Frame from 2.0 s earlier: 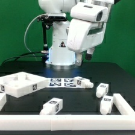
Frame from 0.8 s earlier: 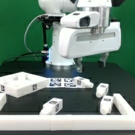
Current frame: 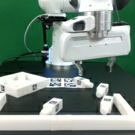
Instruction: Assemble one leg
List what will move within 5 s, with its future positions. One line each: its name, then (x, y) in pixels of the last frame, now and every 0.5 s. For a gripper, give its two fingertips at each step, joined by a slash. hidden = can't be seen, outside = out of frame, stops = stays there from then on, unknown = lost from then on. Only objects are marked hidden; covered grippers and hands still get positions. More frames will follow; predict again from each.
white table leg with tags: (107, 104) (107, 104) (107, 104) (107, 104) (107, 104) (107, 104) (102, 103) (94, 85) (90, 75) (79, 72) (69, 76)
gripper: (84, 75)/(105, 72) (86, 76)/(108, 74) (93, 86)/(117, 85) (89, 94)/(112, 94) (92, 103)/(115, 104) (91, 107)/(113, 107) (97, 107)/(107, 107) (87, 83)/(97, 82) (89, 80)/(98, 79) (71, 73)/(79, 73) (67, 77)/(75, 76)

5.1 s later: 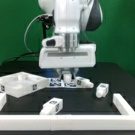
white table leg with tags: (67, 77) (66, 85) (65, 85) (65, 85) (65, 85) (65, 85) (65, 85) hidden (65, 85) stops
white table leg with tags: (52, 107) (52, 107) (52, 107) (52, 107) (52, 107) (52, 107) (52, 107) (52, 107) (40, 107) (30, 106) (27, 106)
gripper: (63, 79)/(71, 79) (62, 87)/(69, 87) (55, 84)/(71, 83) (53, 77)/(72, 75) (50, 79)/(71, 78) (42, 92)/(64, 91) (43, 98)/(65, 99) (46, 104)/(63, 105) (43, 104)/(52, 104) (21, 102)/(31, 103) (20, 103)/(36, 103)

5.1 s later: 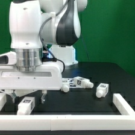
white square tabletop: (21, 84) (21, 84) (21, 84) (21, 84) (21, 84) (21, 84) (24, 84) (33, 83) (42, 82) (52, 85) (65, 91)
gripper: (18, 103)/(38, 103) (18, 82)/(39, 81) (18, 82)/(39, 81) (1, 76)/(19, 74) outside/(13, 79) outside/(10, 85) (1, 87)/(4, 86) (1, 72)/(3, 72) (15, 76)/(17, 76) (17, 81)/(19, 81) (34, 89)/(36, 89)

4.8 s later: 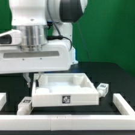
white square tabletop: (63, 90) (66, 93) (80, 101) (88, 103) (88, 104) (91, 106) (95, 106) stops
gripper: (33, 87)/(35, 87) (36, 89)/(38, 89) (53, 98)/(55, 98) (57, 100)/(58, 100) (58, 102)/(60, 102) (61, 105)/(63, 105) (65, 105)/(67, 105) (61, 105)/(70, 105) (61, 92)/(82, 90) (62, 84)/(82, 84) (60, 84)/(81, 83)

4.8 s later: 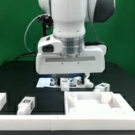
white table leg with tags: (102, 89) (102, 89) (102, 89) (102, 89) (102, 89) (102, 89) (105, 88) (107, 86) (109, 84) (113, 82) (112, 83)
gripper: (60, 84)/(81, 83) (68, 80)/(89, 81) (74, 80)/(94, 81) (89, 76)/(107, 79) (92, 81)/(109, 84) (97, 88)/(114, 91) (102, 89)/(109, 90) (106, 82)/(111, 85) (109, 82)/(112, 85) (115, 80)/(113, 83) (114, 80)/(112, 84)

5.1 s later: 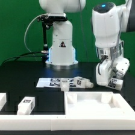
gripper: (114, 81)/(112, 84) (115, 79)/(112, 86) (116, 68)/(119, 76) (113, 69)/(123, 76) (114, 72)/(131, 74) (113, 75)/(130, 74) (115, 78)/(129, 74) (116, 81)/(124, 76) (110, 77)/(118, 74) (112, 78)/(120, 75) (114, 81)/(122, 77)

